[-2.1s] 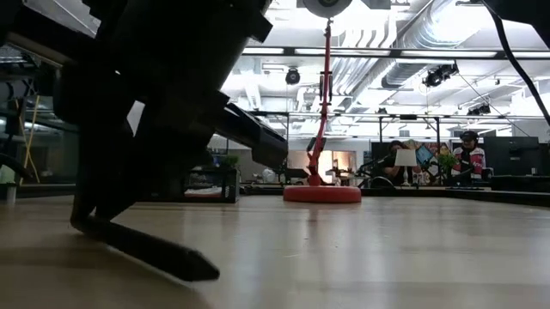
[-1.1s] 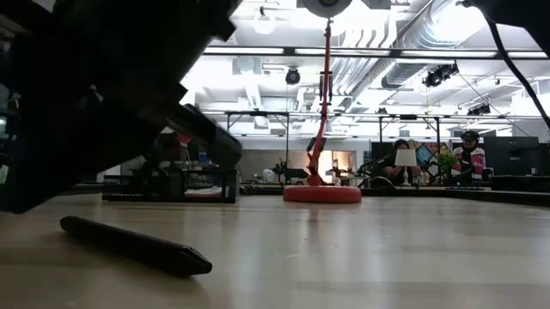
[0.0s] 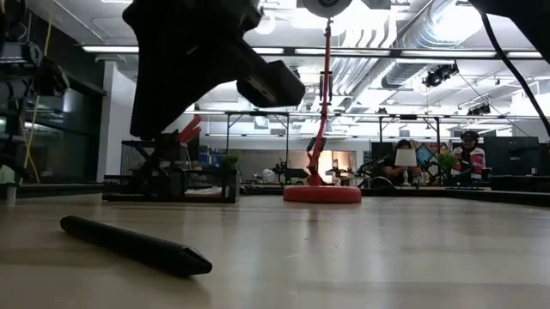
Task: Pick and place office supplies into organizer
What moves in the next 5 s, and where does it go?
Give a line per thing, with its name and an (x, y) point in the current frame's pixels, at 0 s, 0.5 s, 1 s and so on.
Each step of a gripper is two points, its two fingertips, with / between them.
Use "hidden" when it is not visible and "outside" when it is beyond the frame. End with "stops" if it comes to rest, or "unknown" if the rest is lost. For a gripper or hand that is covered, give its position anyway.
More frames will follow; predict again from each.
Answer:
black pen: (136, 245) (136, 245) (136, 245) (136, 245) (136, 245) (141, 243) (132, 240) (88, 217) (50, 186) hidden hidden
robot's right gripper: (139, 133)/(143, 135) (40, 79)/(42, 80) (117, 130)/(157, 149) (126, 134)/(181, 154) (142, 198)/(196, 204) (155, 277)/(212, 266) (190, 284)/(194, 283) (136, 254)/(139, 254) (48, 193)/(52, 194) (18, 120)/(21, 120) outside

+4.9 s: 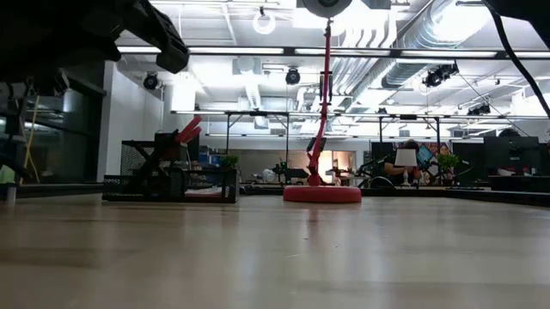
robot's left gripper: outside outside outside outside outside outside outside (53, 24)/(52, 23) (94, 47)/(94, 47) (117, 58)/(117, 58) (126, 69)/(126, 68)
robot's right gripper: outside outside outside outside outside outside outside/(7, 105) (91, 160)/(112, 160) (102, 162)/(122, 161) (101, 162)/(120, 160) (106, 165)/(121, 163)

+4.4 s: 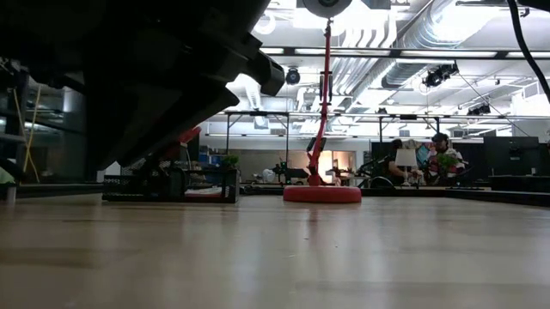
robot's left gripper: (114, 55)/(114, 55) (124, 69)/(124, 69) (126, 69)/(126, 69) (129, 78)/(129, 78) (132, 69)/(132, 69) (134, 76)/(134, 76) (145, 104)/(145, 104) (152, 136)/(152, 136) (152, 139)/(163, 139) (157, 81)/(156, 62) (118, 49)/(71, 13)
robot's right gripper: (101, 162)/(120, 160) (102, 162)/(119, 159) (106, 165)/(120, 163) (107, 162)/(121, 160) (106, 176)/(120, 173) (103, 176)/(118, 173) (103, 175)/(116, 173) (103, 175)/(116, 173) (104, 175)/(115, 173) (92, 132)/(107, 130) outside

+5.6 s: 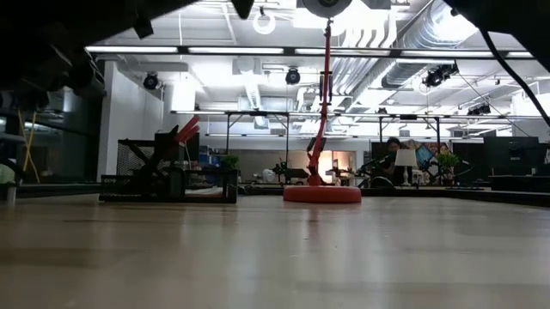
robot's left gripper: (80, 48)/(16, 12) (82, 50)/(21, 17) (82, 51)/(21, 19) (81, 52)/(19, 20) (82, 56)/(22, 24) (82, 56)/(24, 23) (112, 46)/(78, 16) (122, 57)/(93, 31) (132, 70)/(116, 48) (134, 90)/(123, 76) (133, 97)/(128, 76)
robot's right gripper: outside outside outside (308, 30)/(308, 36) (403, 80)/(399, 83) (422, 80)/(418, 83) (425, 77)/(422, 80) (439, 71)/(436, 75) (435, 80)/(434, 82) stops

